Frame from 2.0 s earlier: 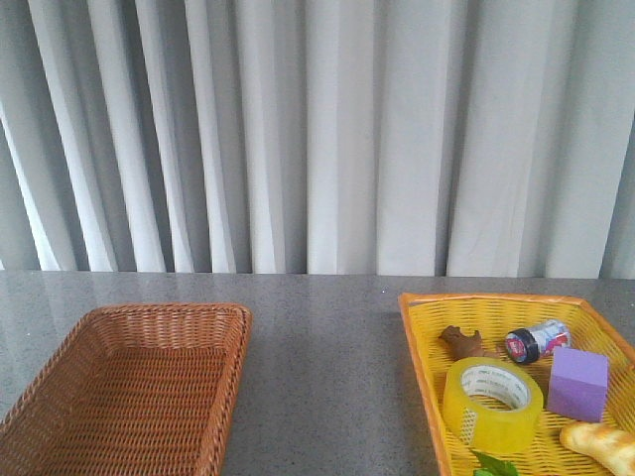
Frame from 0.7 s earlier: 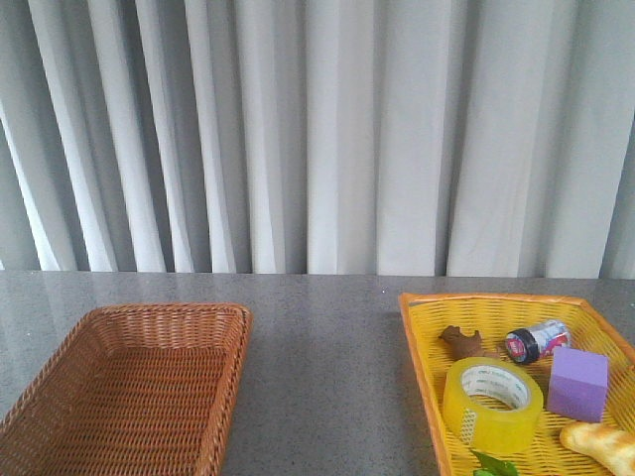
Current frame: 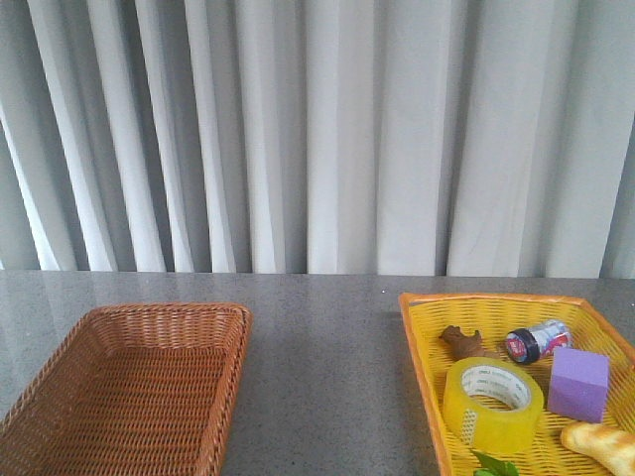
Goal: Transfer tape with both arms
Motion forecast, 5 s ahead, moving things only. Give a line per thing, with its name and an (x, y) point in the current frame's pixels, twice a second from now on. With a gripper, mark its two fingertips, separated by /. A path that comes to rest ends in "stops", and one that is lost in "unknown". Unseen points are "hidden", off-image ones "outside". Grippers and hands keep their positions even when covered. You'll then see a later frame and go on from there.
yellow tape roll: (492, 406) (492, 406) (492, 406) (492, 406) (492, 406) (492, 406) (492, 406) (487, 392) (466, 321) (311, 409) (326, 447)
robot's left gripper: outside outside outside outside outside outside/(43, 471) stops
robot's right gripper: outside outside outside outside (621, 457)/outside (541, 402)/(592, 410) (509, 401)/(545, 411) (518, 409)/(535, 414) (490, 318)/(506, 320) (335, 390)/(349, 384) (347, 437)/(359, 428)

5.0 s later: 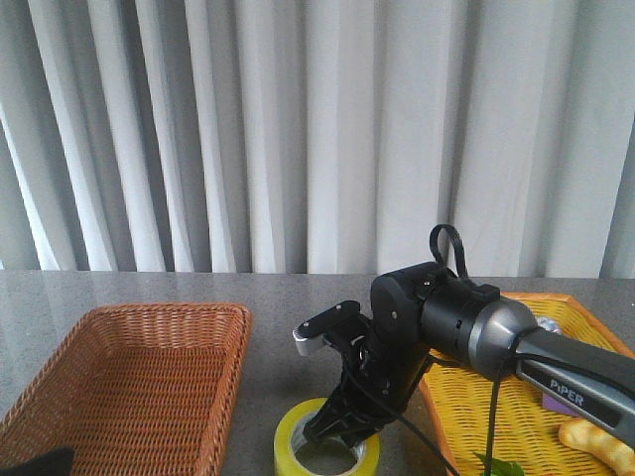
yellow tape roll: (326, 447) (329, 454) (329, 454) (329, 454) (329, 454) (329, 454) (329, 454) (329, 454) (313, 404) (180, 341) (118, 414)
robot's left gripper: outside/(44, 470) outside/(44, 470) outside/(44, 472) (96, 443)/outside (270, 389)/(306, 423) (298, 395)/(327, 426) (293, 427)/(316, 450) (303, 437)/(314, 448) (287, 369)/(299, 379) (143, 314)/(157, 322) (87, 394)/(101, 400)
robot's right gripper: (347, 437)/(359, 428) (344, 396)/(377, 376) (514, 372)/(559, 359) outside outside stops

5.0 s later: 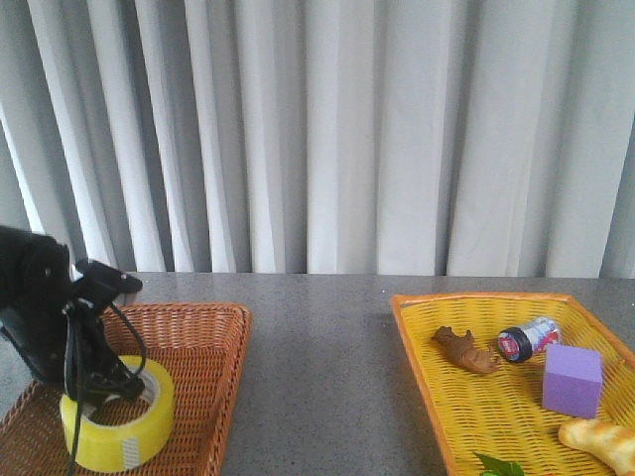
yellow tape roll: (117, 414) (129, 426) stops
robot's left gripper: (86, 391)/(100, 398) (99, 409)/(113, 416) (66, 369)/(114, 386) outside/(27, 393) outside outside outside outside outside outside outside

